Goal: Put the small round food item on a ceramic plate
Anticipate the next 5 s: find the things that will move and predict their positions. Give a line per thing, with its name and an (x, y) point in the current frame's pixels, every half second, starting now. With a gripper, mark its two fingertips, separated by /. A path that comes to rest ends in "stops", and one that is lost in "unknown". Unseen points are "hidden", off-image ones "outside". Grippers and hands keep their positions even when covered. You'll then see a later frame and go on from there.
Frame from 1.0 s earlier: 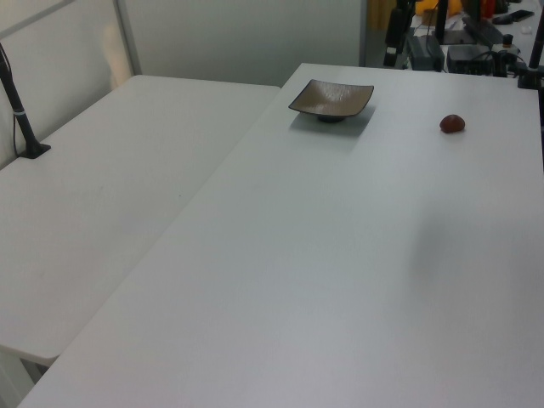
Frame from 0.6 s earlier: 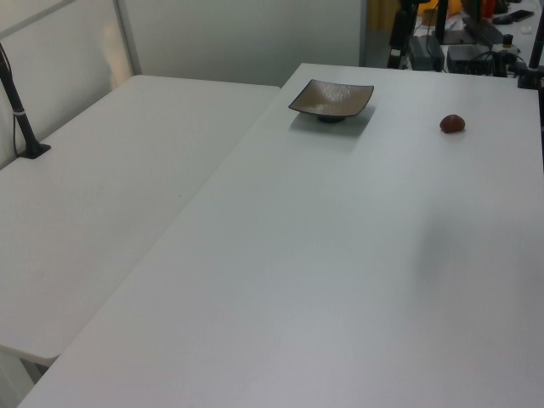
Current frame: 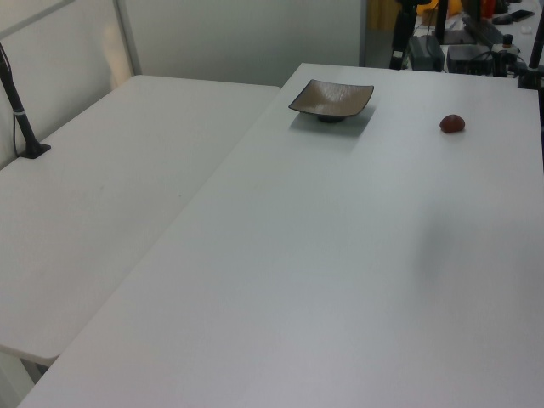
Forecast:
small round brown food item: (452, 124) (452, 124) (452, 124) (452, 124) (452, 124) (452, 124) (452, 124) (452, 124) (452, 124) (452, 122) (448, 97)
gripper: (401, 59)/(397, 71) (408, 54)/(420, 66) (424, 42)/(439, 56) (428, 42)/(439, 58) (428, 69)/(439, 84) (440, 91)/(451, 106) (443, 108)/(454, 123) (446, 118)/(458, 133) (449, 124)/(455, 133) (451, 127)/(453, 129) (448, 103)/(450, 105)

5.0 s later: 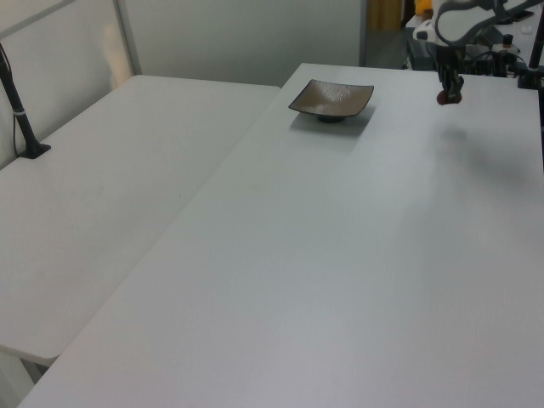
small round brown food item: (449, 97) (424, 72) (390, 66) (359, 71) (340, 88) (335, 103) stops
gripper: (449, 103)/(450, 105) (421, 74)/(422, 76) (390, 70)/(390, 72) (354, 73)/(352, 75) (338, 93)/(336, 95) (339, 102)/(334, 109) (343, 98)/(331, 116) (344, 77)/(332, 95) (383, 31)/(373, 45) (432, 10)/(422, 20) (434, 45)/(427, 57)

